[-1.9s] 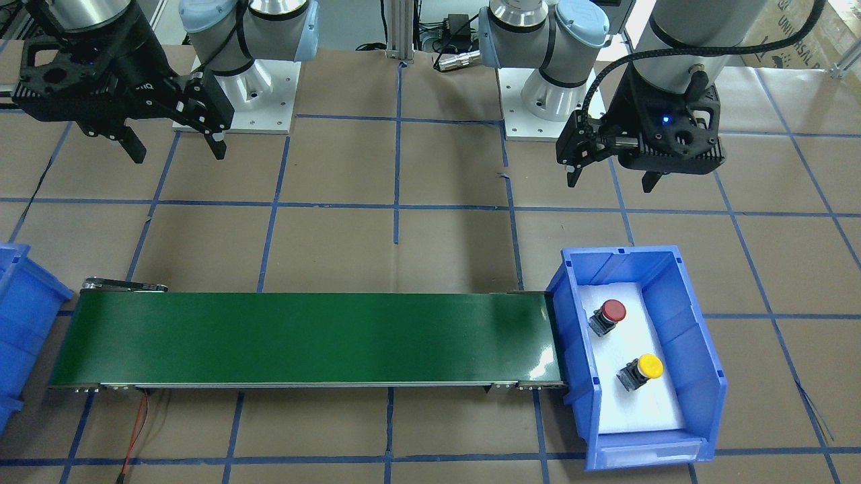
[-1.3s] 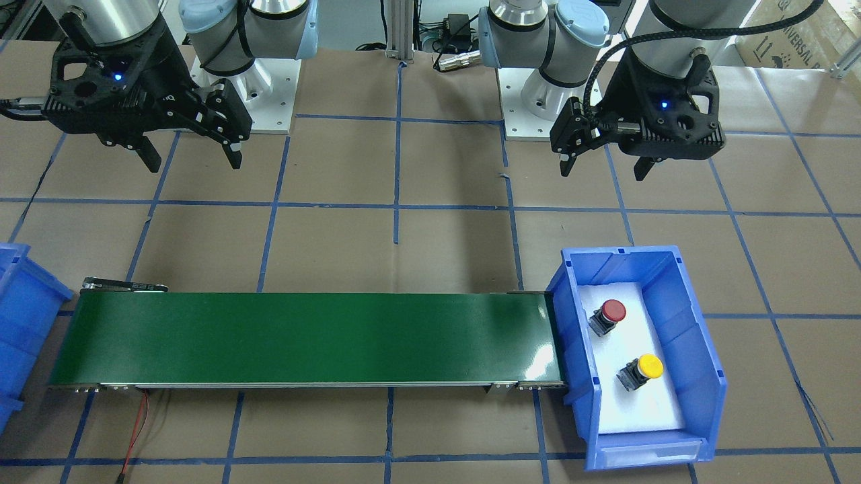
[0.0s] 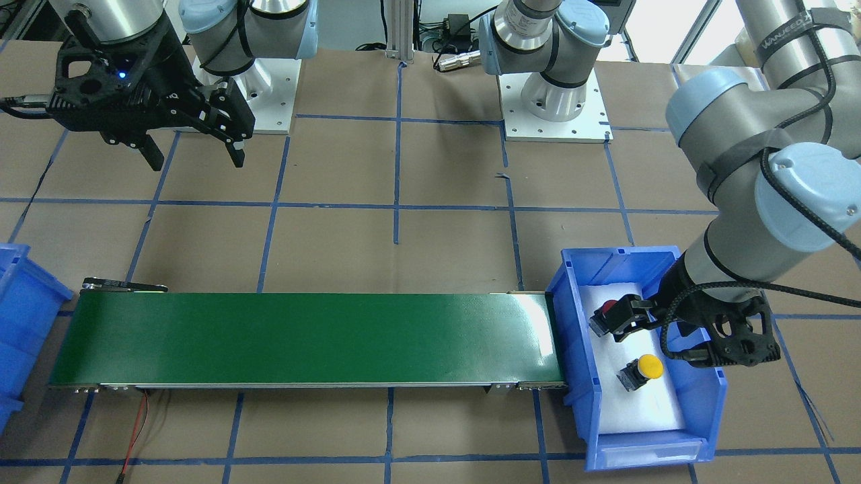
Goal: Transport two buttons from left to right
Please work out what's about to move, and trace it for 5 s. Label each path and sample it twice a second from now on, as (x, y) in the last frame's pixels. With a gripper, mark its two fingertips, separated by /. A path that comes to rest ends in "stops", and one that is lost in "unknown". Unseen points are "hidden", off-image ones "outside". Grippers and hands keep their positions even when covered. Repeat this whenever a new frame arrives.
red push button: (607, 317) (607, 317) (607, 317) (607, 317) (607, 317) (607, 317) (608, 318) (612, 318) (615, 317) (617, 310) (582, 314)
robot's left gripper: (679, 330)/(620, 335) (696, 321)/(642, 331) (697, 318)/(646, 332) (673, 313)/(627, 330) (651, 311)/(608, 326) (635, 313)/(593, 328) (627, 312)/(591, 327) (619, 318)/(602, 325) (633, 321)/(617, 329) (644, 313)/(629, 325) (590, 302)/(579, 319)

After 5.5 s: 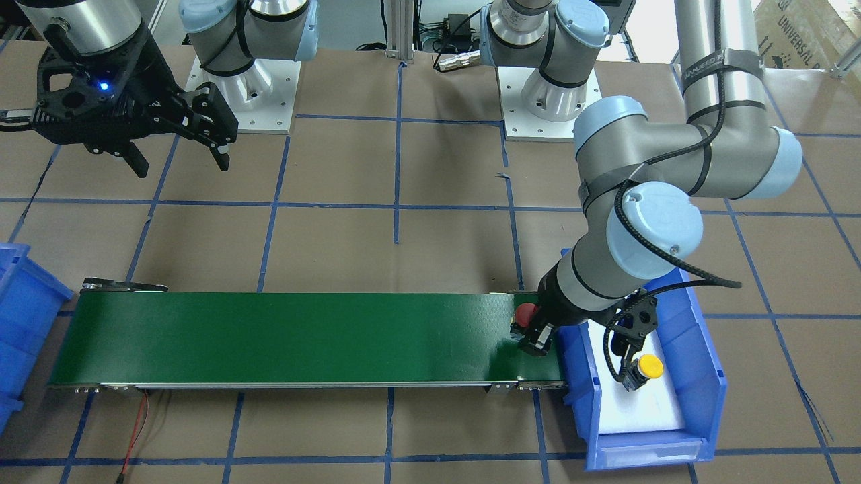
red push button: (527, 324) (513, 329) (501, 332) (493, 331) (484, 329) (477, 329) (468, 329) (459, 329) (450, 329) (441, 329) (432, 329)
yellow push button: (640, 371) (640, 371) (640, 371) (640, 371) (640, 371) (640, 371) (640, 371) (640, 369) (632, 360) (597, 331) (563, 302)
robot's left gripper: (533, 318)/(525, 337) (514, 328)/(507, 347) (520, 313)/(503, 355) (564, 304)/(539, 350) (674, 332)/(633, 362) (686, 363)/(637, 376) (664, 369)/(619, 379) (646, 372)/(624, 378) (652, 362)/(634, 367) (650, 322)/(633, 330) (575, 298)/(562, 313)
robot's right gripper: (224, 167)/(150, 173) (224, 167)/(149, 173) (216, 168)/(141, 174) (138, 174)/(62, 191) (61, 172)/outside (43, 203)/outside (40, 238)/outside (70, 265)/(33, 317) (95, 281)/(67, 335) (106, 285)/(82, 339) (102, 289)/(80, 342)

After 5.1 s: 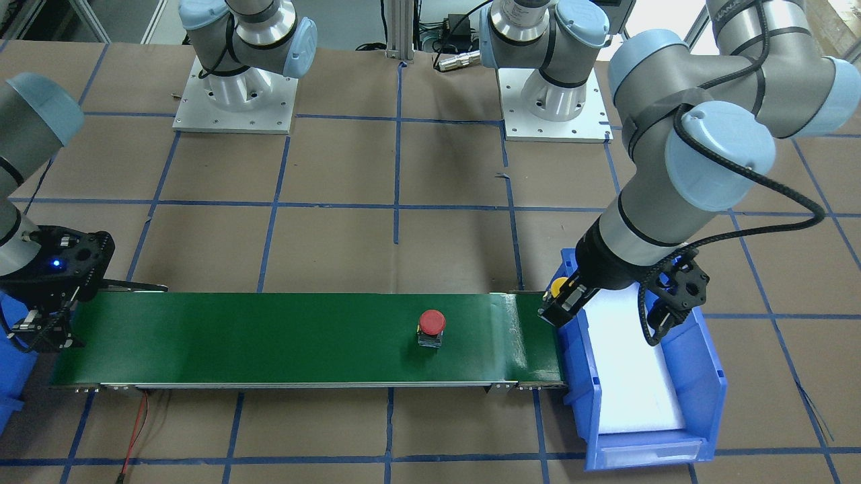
red push button: (430, 329) (420, 329) (411, 329) (402, 329) (393, 329) (383, 329) (373, 329) (363, 329) (354, 329) (344, 329) (334, 329)
yellow push button: (557, 297) (530, 322) (511, 336) (504, 333) (495, 332) (486, 332) (476, 332) (467, 332) (457, 332) (448, 332) (439, 332)
robot's left gripper: (566, 299)/(553, 314) (530, 324)/(522, 342) (518, 332)/(511, 351) (518, 321)/(502, 362) (547, 301)/(522, 348) (594, 247)/(555, 285) (625, 192)/(567, 209) (637, 167)/(569, 167) (644, 190)/(576, 186) (645, 195)/(578, 192) (639, 188)/(573, 188)

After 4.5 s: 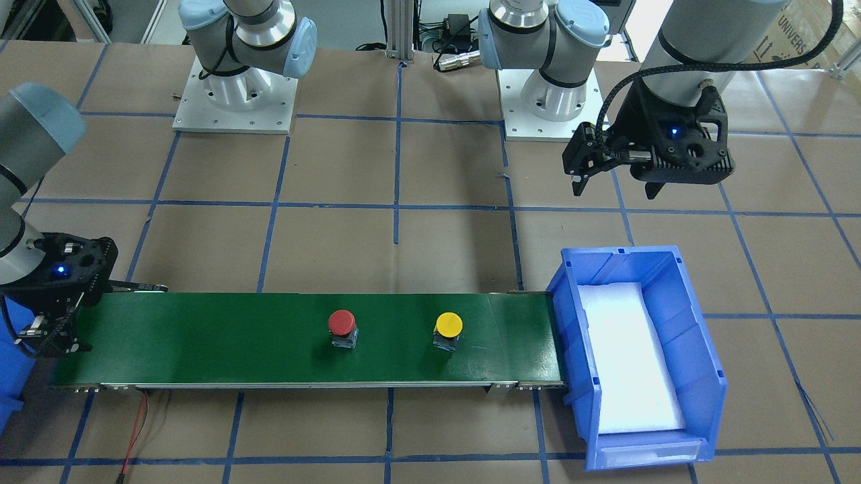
red push button: (343, 329) (333, 329) (324, 329) (314, 329) (305, 329) (295, 329) (287, 329) (279, 329) (271, 329) (261, 329) (252, 329)
yellow push button: (447, 332) (438, 332) (429, 332) (419, 332) (410, 332) (400, 332) (392, 332) (385, 332) (377, 332) (368, 332) (359, 332)
robot's left gripper: (644, 195)/(578, 192) (638, 188)/(573, 188) (636, 188)/(572, 188) (637, 185)/(572, 185) (635, 179)/(572, 179) stops

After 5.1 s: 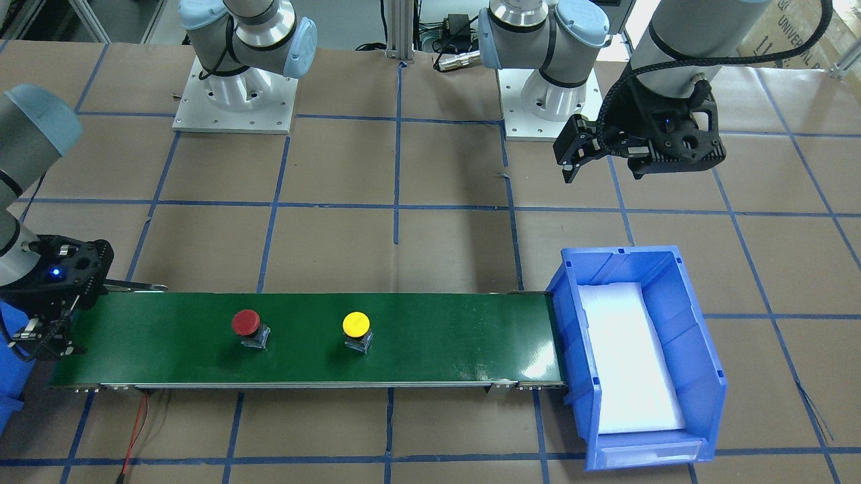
red push button: (250, 329) (239, 329) (231, 329) (223, 329) (215, 329) (204, 329) (193, 329) (183, 329) (173, 329) (165, 329) (158, 329)
yellow push button: (358, 332) (347, 332) (339, 332) (331, 332) (323, 332) (312, 332) (302, 332) (292, 332) (282, 332) (274, 332) (267, 332)
robot's right gripper: (100, 296)/(78, 351) (100, 297)/(79, 351) (101, 297)/(79, 351) (102, 298)/(81, 352) (102, 299)/(82, 353) (103, 300)/(83, 353) (104, 300)/(84, 354) (104, 300)/(84, 354) (104, 300)/(83, 354) (109, 301)/(89, 355) (127, 303)/(109, 356)

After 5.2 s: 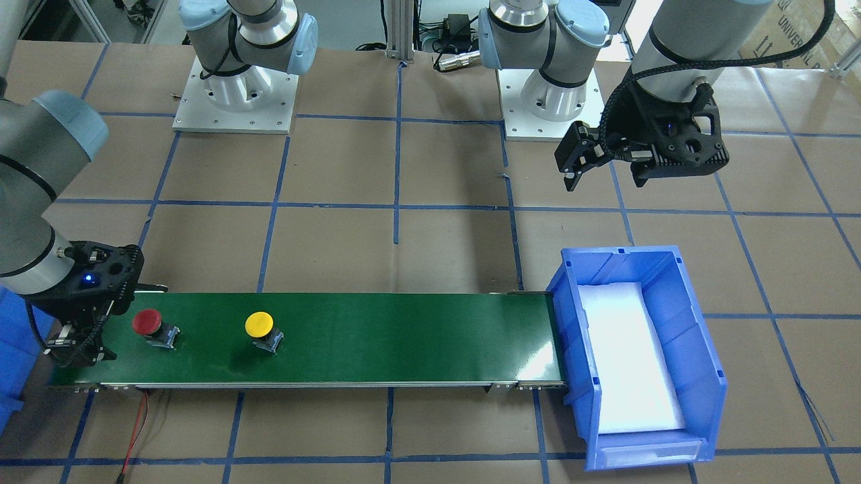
red push button: (155, 329) (145, 331) (135, 332) (99, 331) (34, 325) hidden hidden hidden hidden hidden hidden
yellow push button: (264, 332) (253, 332) (243, 332) (232, 332) (223, 332) (214, 332) (206, 332) (198, 332) (189, 332) (179, 332) (170, 332)
robot's right gripper: (136, 303)/(118, 356) (144, 306)/(129, 358) (140, 314)/(129, 353) (118, 327)/(112, 349) outside outside outside outside outside outside (80, 319)/(61, 381)

